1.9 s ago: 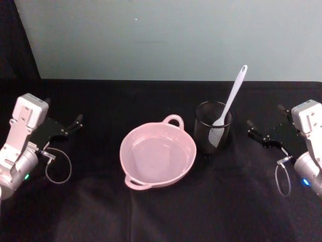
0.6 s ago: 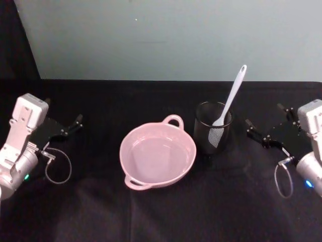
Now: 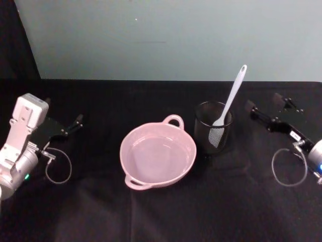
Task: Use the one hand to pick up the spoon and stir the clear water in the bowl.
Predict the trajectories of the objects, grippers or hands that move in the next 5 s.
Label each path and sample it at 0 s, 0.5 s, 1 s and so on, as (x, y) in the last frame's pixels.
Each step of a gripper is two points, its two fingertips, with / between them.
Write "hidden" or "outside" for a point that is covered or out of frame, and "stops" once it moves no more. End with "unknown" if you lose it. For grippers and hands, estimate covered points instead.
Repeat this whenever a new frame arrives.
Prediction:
white silicone spatula: (227, 106) (227, 106) (227, 106) (227, 106) (227, 106) (227, 106) (227, 106) (228, 106) (231, 99) (239, 75) (216, 85)
robot's right gripper: (247, 105)/(272, 97) (235, 91)/(254, 93) (229, 82)/(248, 85) (225, 83)/(246, 85) (223, 83)/(244, 83) (226, 82)/(241, 83) (232, 83)/(237, 83) (234, 83)/(236, 83) (237, 76)/(239, 76) (248, 50)/(251, 50) (226, 39)/(229, 38)

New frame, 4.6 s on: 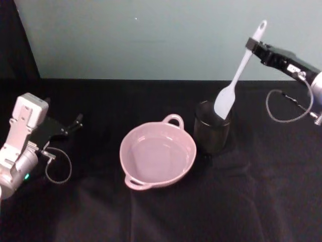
white silicone spatula: (241, 70) (210, 89) (179, 108) (155, 123) (155, 121) (149, 123) (155, 117) (165, 116) (155, 136) (139, 131) (151, 120)
robot's right gripper: (249, 45)/(252, 45) (217, 43)/(220, 43) (182, 72)/(184, 71) (154, 102)/(156, 99) (153, 103)/(155, 99) (145, 107)/(148, 104) (149, 99)/(152, 96) (161, 101)/(164, 98) (151, 121)/(154, 118) (136, 115)/(138, 112) (144, 97)/(147, 94)

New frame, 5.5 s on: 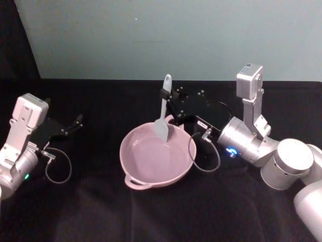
white silicone spatula: (164, 109) (169, 122) (153, 133) (148, 120) (161, 110) (167, 120) (155, 130) (152, 123) (158, 113) (158, 128) (158, 143)
robot's right gripper: (162, 93)/(165, 90) (167, 106)/(169, 103) (150, 116)/(153, 113) (142, 103)/(145, 100) (158, 89)/(161, 87) (168, 102)/(171, 99) (150, 117)/(153, 114) (140, 106)/(143, 103) (158, 91)/(161, 89) (166, 107)/(169, 104) (148, 125)/(151, 122)

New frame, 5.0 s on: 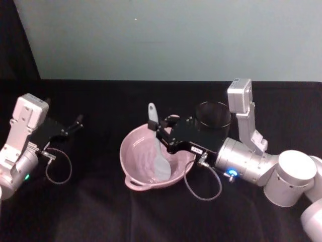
white silicone spatula: (158, 143) (153, 133) (156, 123) (166, 118) (169, 114) (174, 101) (191, 73) (213, 54) (221, 60) (230, 66) (236, 74)
robot's right gripper: (148, 125)/(151, 122) (135, 119)/(138, 116) (146, 100)/(149, 97) (160, 100)/(163, 97) (160, 94)/(163, 91) (169, 78)/(172, 75) (189, 48)/(192, 46) (215, 29)/(218, 28) (224, 34)/(227, 33) (234, 41)/(238, 40) (244, 49)/(247, 49)

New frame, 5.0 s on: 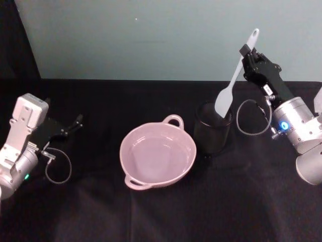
white silicone spatula: (236, 74) (237, 81) (233, 91) (229, 99) (227, 102) (227, 104) stops
robot's right gripper: (244, 49)/(247, 49) (247, 58)/(250, 58) (241, 69)/(244, 69) (238, 76)/(240, 76) (236, 80)/(238, 80) (235, 81)/(238, 81) (232, 79)/(241, 80) (227, 78)/(245, 81) (231, 83)/(253, 85) (247, 92)/(276, 90) (258, 114)/(290, 108)

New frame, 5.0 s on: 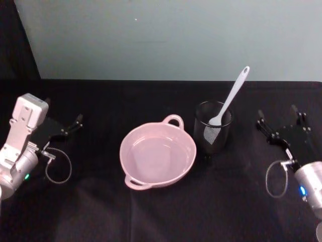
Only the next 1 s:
robot's right gripper: (258, 114)/(290, 108) (258, 124)/(289, 119) (258, 124)/(289, 119)

